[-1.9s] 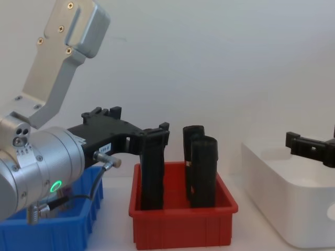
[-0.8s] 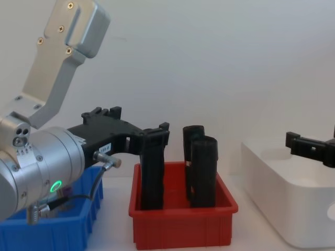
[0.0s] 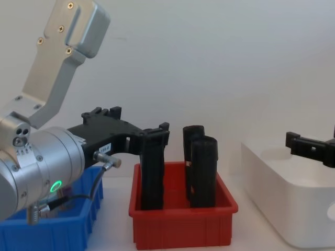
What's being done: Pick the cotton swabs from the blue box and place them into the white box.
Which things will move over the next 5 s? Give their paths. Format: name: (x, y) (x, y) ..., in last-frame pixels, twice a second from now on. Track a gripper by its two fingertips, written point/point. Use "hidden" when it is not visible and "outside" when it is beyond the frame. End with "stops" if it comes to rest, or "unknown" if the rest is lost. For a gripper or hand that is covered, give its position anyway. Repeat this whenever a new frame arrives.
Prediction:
cotton swab jar with blue lid: (43, 211) (43, 211) (43, 211) (43, 211) (43, 211) (42, 211) (40, 211) (43, 202) (55, 180) (66, 159) (97, 146)
left gripper: (116, 112)/(165, 129) (110, 114)/(159, 130) (86, 125)/(134, 137) (63, 144)/(109, 154) (40, 163)/(84, 171) (25, 179)/(66, 185) (30, 188)/(61, 192) (38, 183)/(63, 187) (51, 160)/(76, 164) (63, 136)/(89, 141) (96, 122)/(120, 127)

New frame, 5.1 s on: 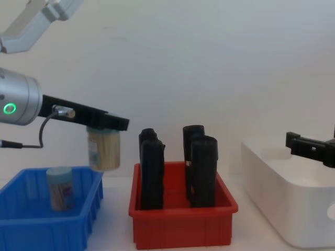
cotton swab jar with blue lid: (104, 143) (121, 141) (137, 138) (149, 136) (150, 136) (150, 136) (150, 136) (151, 136) (152, 136) (153, 136) (193, 126)
left gripper: (104, 119)/(127, 124) (121, 116)/(144, 120) (138, 112)/(161, 116) (149, 110)/(173, 113) (150, 110)/(174, 113) (150, 110)/(174, 113) (150, 110)/(174, 113) (148, 109)/(175, 113) (145, 108)/(177, 114) (142, 107)/(178, 114) (142, 107)/(178, 114)
right gripper: (289, 139)/(334, 131) (280, 141)/(326, 131) (271, 142)/(317, 132) (245, 146)/(291, 133) (191, 158)/(233, 140) (164, 160)/(206, 142) (144, 154)/(186, 136) (139, 152)/(178, 136) (138, 150)/(172, 138) (137, 149)/(167, 139) (176, 140)/(204, 131)

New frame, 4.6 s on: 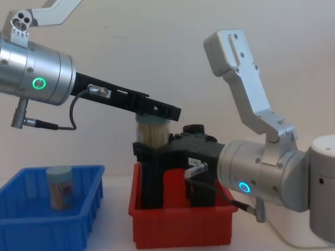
cotton swab jar with blue lid: (153, 136) (203, 123) (258, 112) (320, 115) (333, 131) (329, 156) (333, 210) stops
left gripper: (142, 107)/(178, 114) (142, 107)/(178, 114) (142, 107)/(178, 114) (142, 107)/(178, 114) (142, 107)/(178, 114) (142, 107)/(178, 114) (142, 107)/(178, 114) (142, 107)/(178, 114) (140, 109)/(178, 118) (135, 111)/(175, 126) (128, 112)/(171, 130)
right gripper: (137, 149)/(165, 139) (185, 138)/(214, 130) (239, 128)/(267, 122) (300, 129)/(327, 124) (317, 144)/(334, 139) (307, 154)/(334, 151) (296, 156)/(334, 154) (298, 138)/(334, 135) (299, 131)/(334, 126) (297, 135)/(334, 128) (292, 138)/(334, 130)

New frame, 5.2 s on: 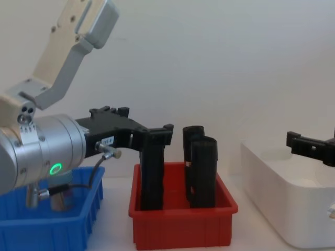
black roll of trash bags: (203, 176) (203, 176) (203, 176) (203, 176) (203, 176) (203, 176) (203, 176) (203, 176) (203, 175) (205, 168) (216, 137)
left gripper: (125, 112)/(170, 130) (117, 112)/(165, 129) stops
right gripper: (290, 139)/(334, 131) (289, 139)/(334, 131) (285, 139)/(332, 130) (282, 140)/(328, 129) (259, 143)/(303, 131) (231, 146)/(271, 133) (205, 151)/(242, 136) (191, 157)/(225, 143) (187, 158)/(218, 148) (190, 149)/(214, 141) (202, 113)/(226, 108)

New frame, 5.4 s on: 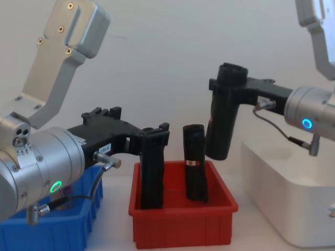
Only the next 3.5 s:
black roll of trash bags: (225, 111) (265, 104) (304, 96) (317, 120) (313, 169) (302, 184) stops
right gripper: (212, 84)/(237, 82) (251, 76)/(277, 73) (289, 67)/(317, 64) (302, 84)/(330, 80) (297, 106)/(331, 102) (289, 113)/(331, 108) (289, 111)/(331, 105) (289, 110)/(331, 104)

